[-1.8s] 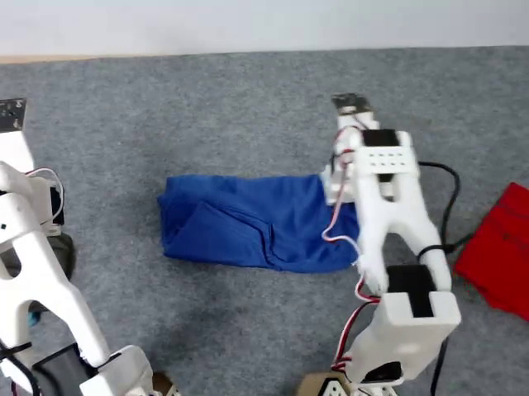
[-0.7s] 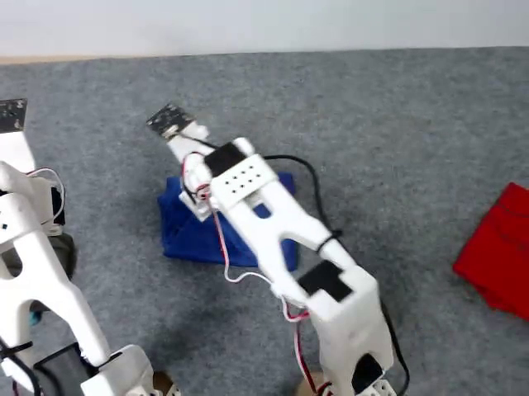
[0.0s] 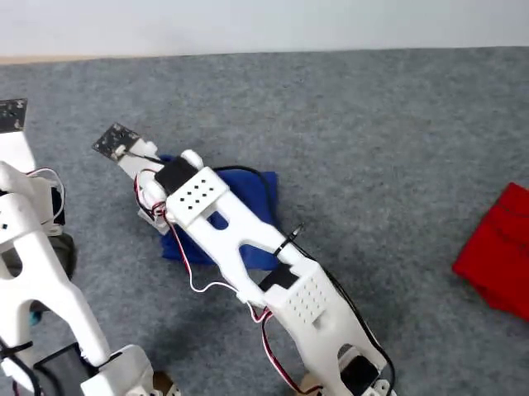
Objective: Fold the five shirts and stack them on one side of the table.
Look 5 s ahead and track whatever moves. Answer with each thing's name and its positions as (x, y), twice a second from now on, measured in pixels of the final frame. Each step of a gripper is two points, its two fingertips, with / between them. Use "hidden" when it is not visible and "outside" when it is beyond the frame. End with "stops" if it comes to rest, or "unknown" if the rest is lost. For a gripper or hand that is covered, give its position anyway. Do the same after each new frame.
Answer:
right gripper: (168, 206)/(173, 201) (164, 214)/(182, 198) (211, 192)/(226, 181) (205, 207)/(216, 198) (180, 223)/(188, 215) (216, 199)/(224, 192) (198, 220)/(206, 213) (185, 234)/(192, 227) (179, 244)/(186, 237) (174, 253)/(179, 246) (169, 260)/(175, 253)

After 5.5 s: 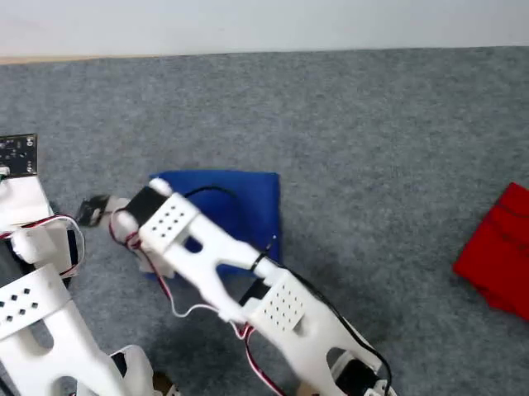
blue shirt: (213, 223) (214, 222) (215, 222) (220, 220) (222, 219) (222, 219) stops
right gripper: (165, 267)/(170, 260) (194, 239)/(200, 232) (250, 200)/(258, 195) (253, 189)/(261, 183) (258, 188)/(265, 181) (272, 229)/(279, 223) (279, 245)/(287, 239) (280, 237)/(292, 232) (279, 226)/(297, 222) (278, 215)/(302, 211) (266, 217)/(294, 213)

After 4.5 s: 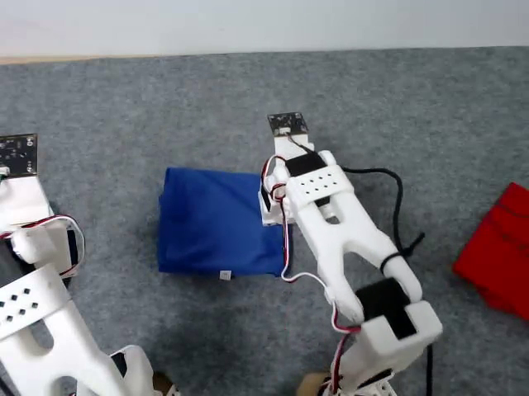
blue shirt: (225, 223) (225, 223) (225, 223) (225, 222) (226, 222) (227, 221) (240, 218) (258, 208) (258, 197) (256, 190) (254, 184)
right gripper: (278, 215)/(302, 211) (266, 217)/(294, 213) (255, 220)/(286, 215) (251, 221)/(279, 217) (257, 221)/(275, 218) (263, 219)/(272, 218) (281, 208)/(287, 205) (301, 186)/(306, 182) (297, 174)/(302, 168) (298, 168)/(309, 160) (300, 163)/(316, 152)

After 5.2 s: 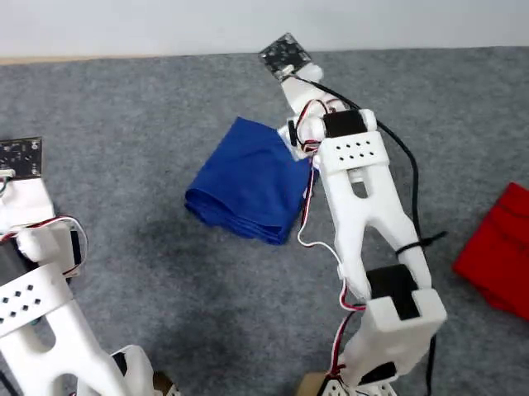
blue shirt: (254, 181) (254, 181) (254, 181) (253, 180) (252, 179) (251, 177) (258, 172) (300, 178) (357, 188) (410, 199) (446, 208)
right gripper: (300, 161)/(319, 149) (307, 181)/(332, 178) (284, 184)/(312, 185) (279, 183)/(302, 184) (281, 183)/(296, 184) (282, 182)/(290, 183) (291, 173)/(298, 173) (335, 173)/(342, 173) (397, 180)/(403, 182) (453, 189)/(460, 192) (490, 199)/(497, 202)

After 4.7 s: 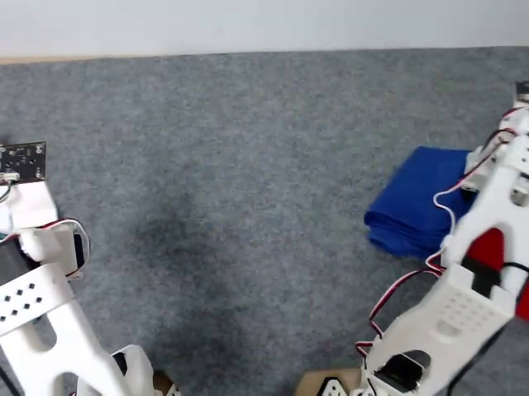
blue shirt: (430, 204) (456, 211) (485, 220) (501, 230) (511, 232) (522, 232) (524, 233) (524, 233) (523, 234) (520, 234) (518, 234)
left gripper: (45, 236)/(57, 234) (52, 234)/(64, 233) (55, 233)/(67, 233) (56, 233)/(68, 233) (56, 233)/(68, 233) (56, 233)/(68, 233) (56, 233)/(68, 233) (58, 234)/(69, 234) stops
right gripper: (474, 193)/(480, 196) (501, 202)/(507, 206) outside outside outside outside outside outside outside outside outside

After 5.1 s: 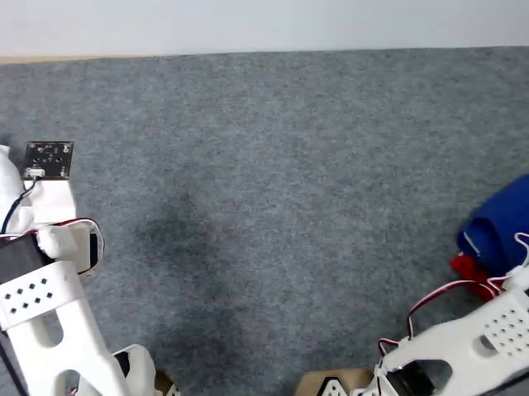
right gripper: outside outside outside outside outside (512, 235)/(519, 240) (498, 222)/(506, 226) (496, 222)/(503, 227) (491, 223)/(499, 228) (486, 219)/(493, 224) (482, 215)/(489, 220)

